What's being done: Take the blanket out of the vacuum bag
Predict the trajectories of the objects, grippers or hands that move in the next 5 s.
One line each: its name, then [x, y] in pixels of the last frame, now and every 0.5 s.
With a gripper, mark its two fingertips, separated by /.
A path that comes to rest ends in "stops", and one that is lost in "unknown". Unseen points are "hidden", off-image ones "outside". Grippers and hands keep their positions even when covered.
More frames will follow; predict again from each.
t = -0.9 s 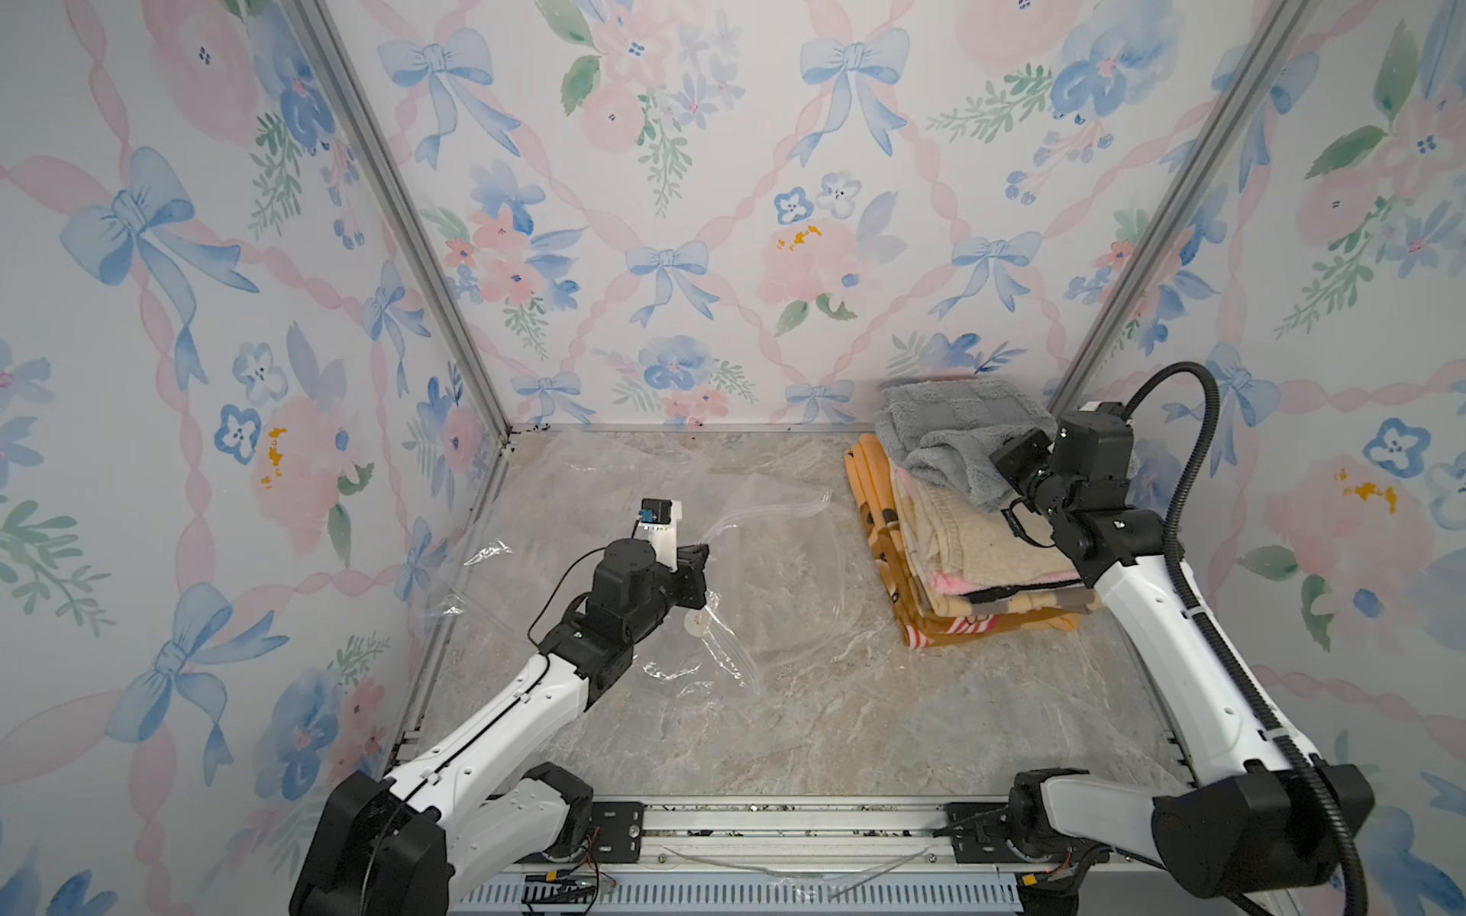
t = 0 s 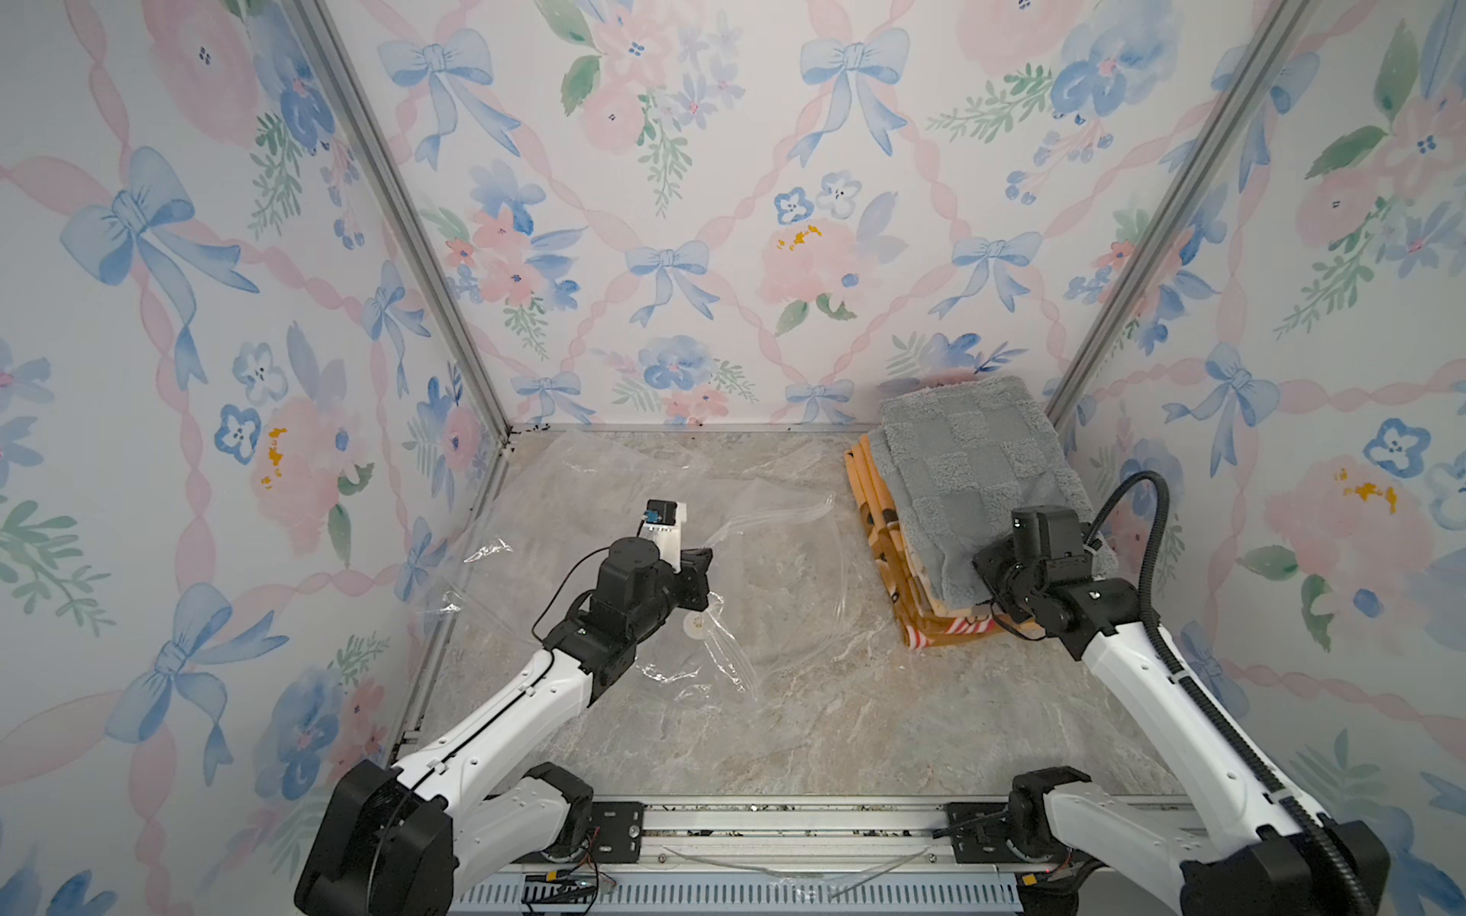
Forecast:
clear plastic vacuum bag: [628, 559] [628, 559] [628, 559] [628, 559] [626, 553] [618, 528] stops
robot's left gripper: [710, 554]/[711, 554] [712, 554]/[713, 554] [715, 555]/[716, 556] [709, 560]/[710, 560] [719, 540]/[720, 540] [740, 489]/[741, 490] [745, 468]/[761, 472] [740, 438]/[783, 455] [683, 449]/[743, 470] [574, 552]/[642, 551] [585, 554]/[652, 553]
robot's right gripper: [981, 556]/[995, 577] [981, 588]/[1006, 618] [1001, 516]/[1032, 540] [1017, 560]/[1040, 583] [999, 462]/[1034, 480] [963, 408]/[994, 420] [979, 402]/[1004, 416] [974, 383]/[1006, 395] [929, 439]/[959, 449] [984, 399]/[1022, 412] [1016, 564]/[1058, 583]

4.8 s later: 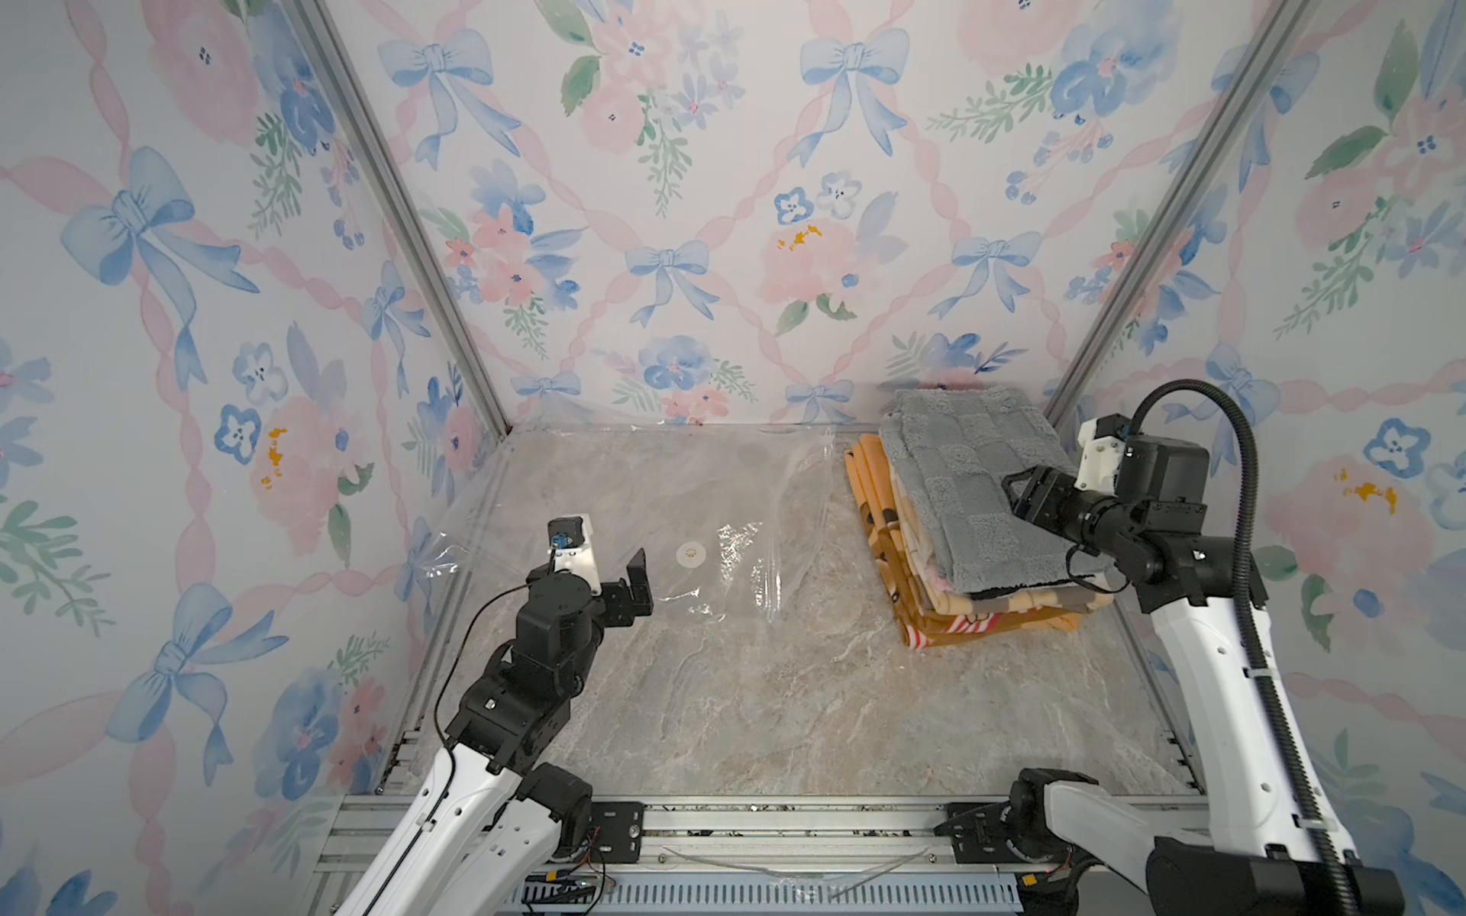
grey blanket: [987, 488] [987, 488] [985, 483] [982, 465] [980, 449] stops
stack of folded orange, beige and pink blankets: [964, 534] [964, 534] [963, 530] [960, 513] [960, 497] stops
robot's left gripper: [576, 556]/[643, 553] [593, 548]/[658, 548] [587, 550]/[650, 547] [574, 555]/[634, 545] [564, 562]/[621, 546] [527, 592]/[585, 565] [539, 588]/[597, 571] [580, 566]/[635, 569] [576, 553]/[632, 556] stops
robot's right gripper: [1005, 485]/[1043, 502] [996, 633]/[1038, 652] [983, 592]/[1023, 602] [964, 555]/[1000, 563] [957, 547]/[994, 556] [965, 591]/[1019, 612] [969, 606]/[1028, 614] [959, 586]/[1017, 588] [962, 566]/[1020, 567] [994, 566]/[1053, 576] [941, 568]/[995, 570]

